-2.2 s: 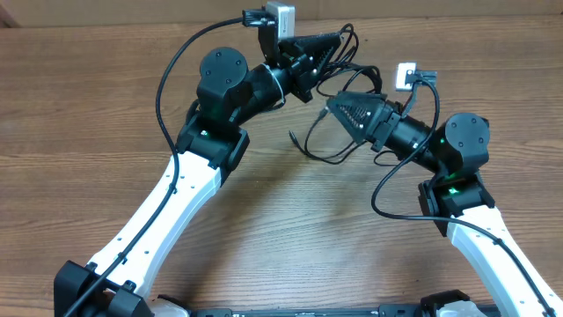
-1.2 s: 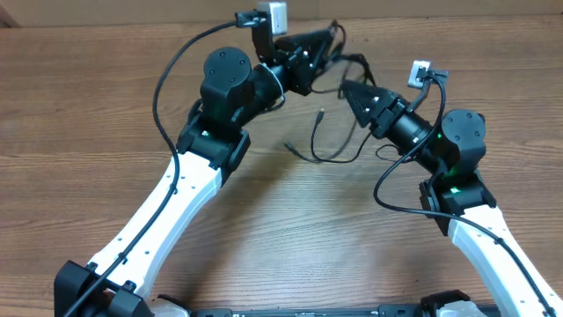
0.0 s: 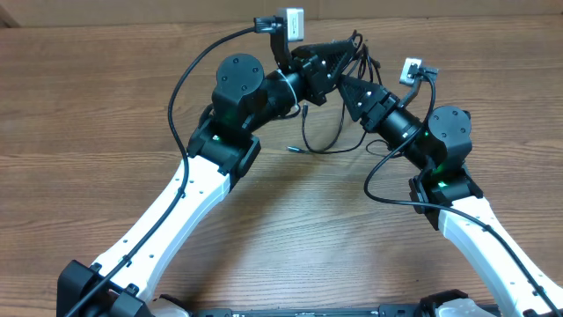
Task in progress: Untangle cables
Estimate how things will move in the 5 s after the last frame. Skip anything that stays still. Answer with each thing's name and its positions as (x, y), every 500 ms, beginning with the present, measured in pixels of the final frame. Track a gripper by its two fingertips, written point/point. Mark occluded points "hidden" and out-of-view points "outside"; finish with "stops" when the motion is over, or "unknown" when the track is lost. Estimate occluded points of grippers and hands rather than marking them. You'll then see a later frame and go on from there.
tangled black cables: (346, 92) (350, 92) (348, 97) (343, 110) (343, 122) (357, 144) (364, 157) (351, 144) (324, 112) (317, 98) (327, 100)
robot's left gripper: (350, 46)/(350, 46) (354, 50)/(354, 50) (339, 52)/(339, 52) (321, 65)/(321, 65) (311, 78)/(311, 78) (348, 98)/(348, 98) (355, 125)/(355, 126) (321, 112)/(321, 112) (299, 69)/(299, 69) (311, 48)/(312, 48) (318, 49)/(318, 49)
robot's right gripper: (339, 79)/(347, 83) (348, 79)/(350, 81) (347, 74)/(347, 74) (342, 81)/(342, 81) (345, 83)/(345, 83) (350, 76)/(350, 76) (357, 66)/(357, 66) (380, 53)/(380, 53) (380, 58)/(385, 66) (369, 71)/(380, 78) (360, 82)/(374, 75)

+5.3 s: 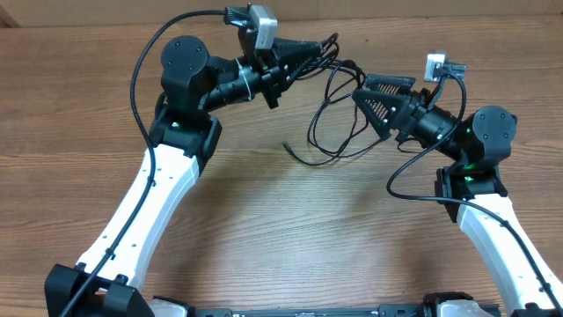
tangled black cables: (333, 101) (330, 99) (347, 110) (341, 108) (335, 106) (332, 106) (329, 108) (324, 109) (317, 110) (321, 109) (241, 127)
robot's left gripper: (317, 48)/(317, 48) (327, 43)/(327, 43) (342, 50)/(343, 50) (306, 68)/(306, 69) (261, 55)/(261, 55) (250, 59)/(250, 59) (240, 69)/(240, 69) (223, 70)/(223, 70) (203, 78)/(203, 78) (193, 78)/(193, 78) (153, 90)/(153, 90)
robot's right gripper: (356, 93)/(367, 78) (337, 106)/(347, 87) (341, 97)/(343, 93) (357, 86)/(357, 86) (407, 87)/(407, 87) (413, 90)/(413, 90) (414, 95)/(414, 95) (417, 96)/(417, 96) (419, 101)/(419, 101) (426, 103)/(426, 103) (438, 104)/(438, 104)

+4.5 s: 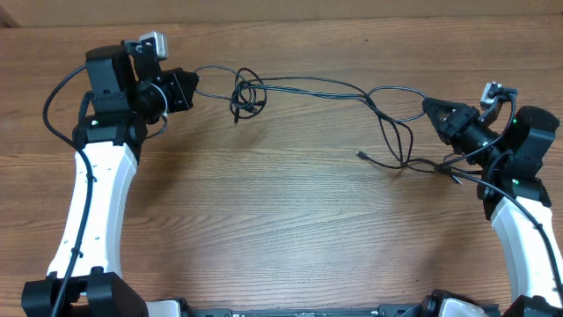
tangled black cables: (321, 109) (241, 127) (248, 120) (250, 120) (253, 119) (256, 118) (290, 97) (318, 85) (324, 99) (341, 107) (347, 113)
robot's left gripper: (193, 78)/(193, 78) (153, 90)/(153, 90) (156, 89)/(182, 79) (204, 89)/(240, 92) (254, 106)/(280, 113) (261, 111)/(262, 111) (292, 50)/(292, 50) (302, 33)/(302, 33) (329, 46)/(329, 45) (349, 55)/(349, 55) (361, 62)/(361, 62)
robot's right gripper: (426, 103)/(426, 103) (438, 104)/(438, 104) (434, 96)/(445, 111) (434, 95)/(445, 111) (434, 95)/(445, 111) (434, 96)/(445, 111) (414, 101)/(426, 105) (351, 119)/(362, 107) (328, 118)/(339, 110) (334, 109)/(347, 106) (337, 107)/(351, 104)

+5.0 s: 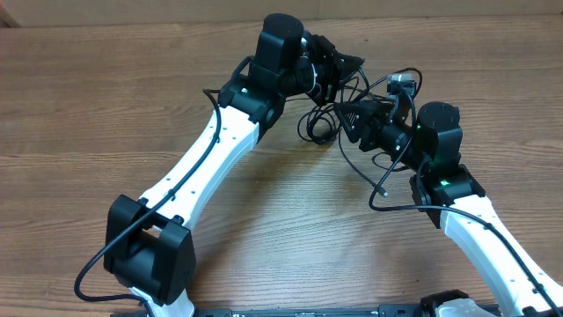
tangled black cables: (347, 113) (355, 120) (339, 122) (304, 129) (265, 138) (269, 135) (278, 122) (289, 119) (313, 127) (311, 126) (272, 142)
robot's left gripper: (361, 62)/(361, 62) (378, 72)/(378, 72) (354, 58)/(354, 58) (253, 72)/(253, 72) (190, 112)/(190, 112) (236, 86)/(236, 86) (269, 63)/(269, 63) (280, 70)/(280, 70) (344, 80)/(344, 79) (289, 63)/(289, 62) (194, 92)/(194, 92)
robot's right gripper: (337, 107)/(351, 104) (349, 101)/(357, 100) (350, 120)/(350, 120) (346, 138)/(346, 138) (352, 136)/(352, 136) (309, 152)/(332, 138) (279, 160)/(298, 139) (261, 160)/(279, 134) (265, 153)/(283, 132) (279, 149)/(279, 149) (273, 155)/(273, 155)

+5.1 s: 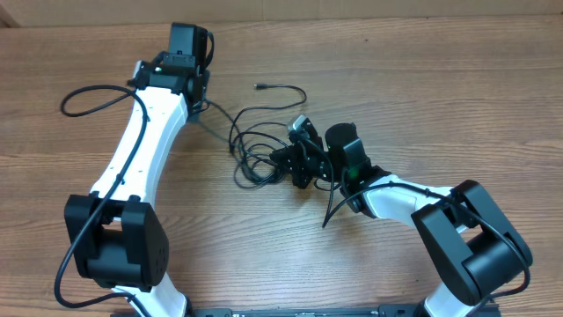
tangled black cables: (263, 146) (274, 114) (281, 124) (291, 131) (294, 136) (295, 137) (295, 137) (295, 137) (295, 136) (295, 126) (293, 111)
robot's left gripper: (182, 97)/(182, 97) (163, 108)/(163, 108) (196, 118)/(196, 117) (234, 112)/(236, 109) (204, 133)/(205, 132) (210, 133)/(212, 129) (229, 132)/(253, 128) (268, 151)/(296, 178) (273, 148)/(295, 179) (284, 134)/(297, 164) (299, 130)/(301, 134)
robot's right gripper: (274, 154)/(274, 154) (325, 121)/(325, 121) (327, 122)/(327, 122) (300, 114)/(300, 114) (334, 117)/(334, 117) (340, 119)/(356, 138) (341, 118)/(359, 137) (355, 117)/(373, 137) stops

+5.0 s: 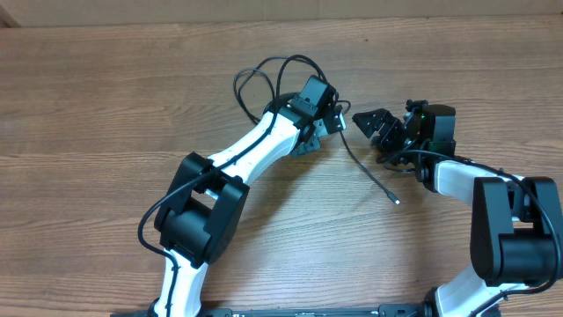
tangled black cables: (293, 111) (292, 105) (306, 75) (308, 85) (321, 92) (324, 96) (321, 98) (325, 104) (325, 113) stops
robot's left gripper: (299, 130)/(301, 134) (299, 121)/(299, 122) (300, 55)/(300, 56) (305, 58)/(305, 59) (326, 67)/(326, 67) (323, 67)/(323, 67) (328, 71)/(328, 71) (297, 44)/(330, 71) (257, 60)/(287, 78) (279, 70)/(298, 96) (284, 71)/(306, 104)
robot's right gripper: (356, 118)/(374, 138) (356, 119)/(374, 138) (346, 105)/(354, 109) (345, 94)/(338, 92) (333, 104)/(333, 86) (326, 104)/(326, 89) (328, 94)/(328, 82) (328, 87)/(328, 87) stops

